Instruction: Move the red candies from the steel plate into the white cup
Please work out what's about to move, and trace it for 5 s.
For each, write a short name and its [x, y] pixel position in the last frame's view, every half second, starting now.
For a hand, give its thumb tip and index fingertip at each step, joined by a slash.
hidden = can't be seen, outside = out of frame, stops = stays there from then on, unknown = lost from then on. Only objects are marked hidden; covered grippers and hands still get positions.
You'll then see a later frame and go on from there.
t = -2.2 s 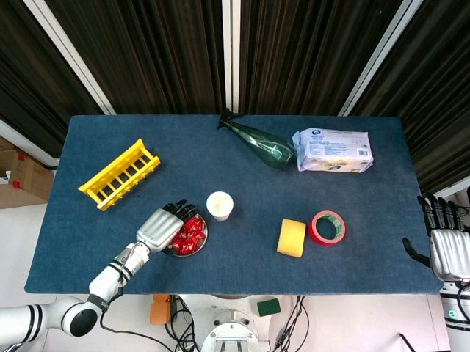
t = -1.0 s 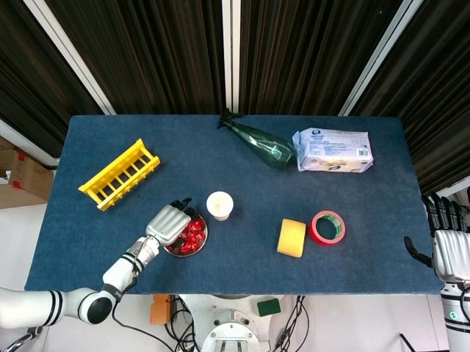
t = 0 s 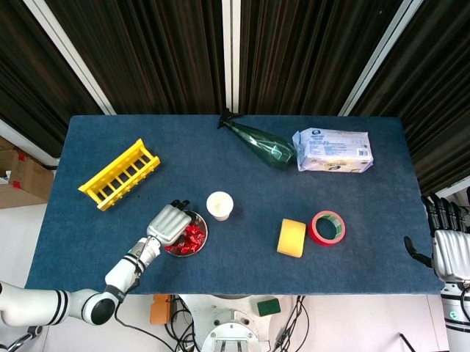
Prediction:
red wrapped candy: [191, 230] [191, 230] [191, 230] [190, 228] [189, 221] [198, 211] [215, 205] [222, 204] stops
left robot hand: [184, 237]/[193, 221] [185, 235]/[192, 223] [185, 235]/[193, 224] [183, 233]/[190, 221] [183, 225]/[191, 212] [193, 215]/[201, 201] [210, 210]/[219, 197] [217, 209]/[226, 197] stops

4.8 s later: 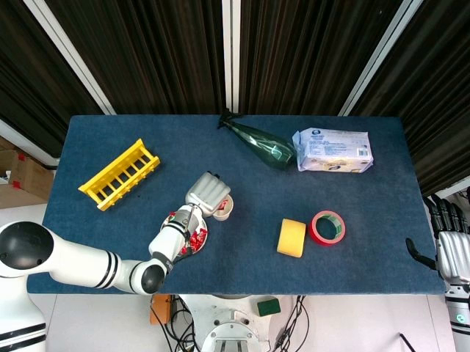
red wrapped candy: hidden [166, 234] [166, 234] hidden [166, 234] [166, 234] [167, 235] [170, 237] [172, 236] [173, 234] [175, 227]
left robot hand: [217, 210]/[226, 198] [218, 212]/[227, 200] [219, 213]/[230, 198] [215, 213]/[230, 193] [167, 223]/[177, 203] [153, 249]/[162, 226] [159, 252]/[168, 231] [166, 248]/[174, 230] [169, 246]/[176, 229] [170, 242]/[176, 227] [172, 235]/[178, 221]

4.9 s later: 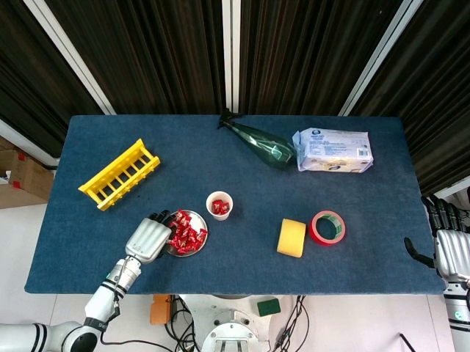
red wrapped candy: [173, 230] [184, 216] [209, 207] [218, 206] stops
left robot hand: [170, 239]/[175, 225] [180, 221]/[186, 207] [205, 211]/[211, 197] [213, 209]/[223, 190] [180, 221]/[192, 196] [169, 234]/[182, 209] [167, 239]/[179, 217] [171, 243]/[182, 219] [173, 242]/[182, 219] [173, 240]/[182, 220] [174, 239]/[183, 223]

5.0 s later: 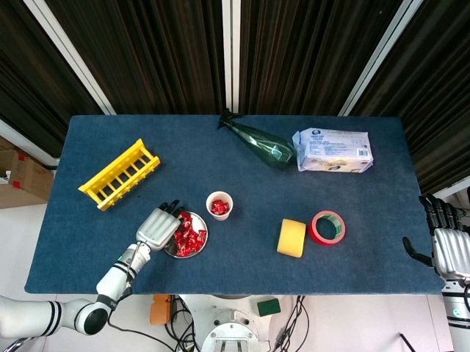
red wrapped candy: [178, 233] [177, 230] [192, 213] [210, 208] [218, 205] stops
red wrapped candy: [178, 238] [173, 241] [170, 239] hidden hidden [168, 237] [169, 238] [172, 240] stops
left robot hand: [174, 239]/[183, 223] [173, 235]/[181, 219] [187, 215]/[195, 201] [205, 210]/[213, 195] [211, 208]/[225, 185] [165, 224]/[177, 202] [160, 244]/[174, 223] [170, 249]/[178, 230] [173, 249]/[179, 233] stops

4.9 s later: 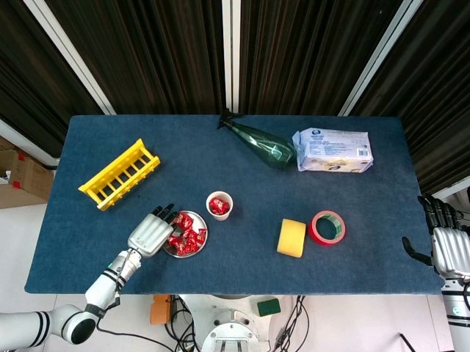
red wrapped candy: [173, 240] [175, 238] [178, 221] [200, 211] [215, 204] stops
red wrapped candy: [180, 249] [181, 249] [179, 247] [179, 247] [179, 247] [179, 247] [179, 247] [179, 246] [181, 243] [181, 243] [180, 239]
left robot hand: [173, 248]/[179, 232] [174, 245]/[180, 230] [176, 225]/[184, 211] [197, 215]/[205, 200] [209, 209]/[219, 191] [192, 217]/[205, 195] [173, 238]/[181, 216] [176, 252]/[187, 230] [178, 249]/[187, 234] [178, 248]/[187, 235] [176, 244]/[183, 229]

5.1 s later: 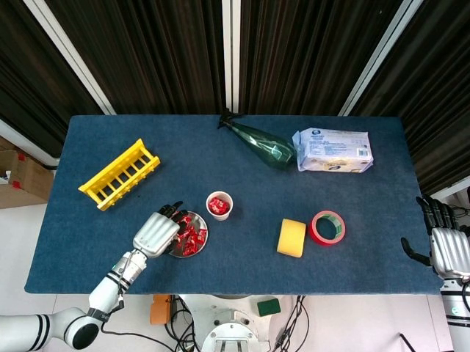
red wrapped candy: [180, 238] [189, 216] [217, 203] [223, 201] stops
left robot hand: [176, 243]/[183, 228] [186, 220]/[193, 206] [213, 207]/[222, 191] [219, 204]/[228, 188] [218, 205]/[230, 186] [194, 221]/[204, 200] [178, 238]/[188, 215] [183, 243]/[194, 219] [184, 242]/[195, 221] [184, 241]/[195, 223] [184, 242]/[195, 228]

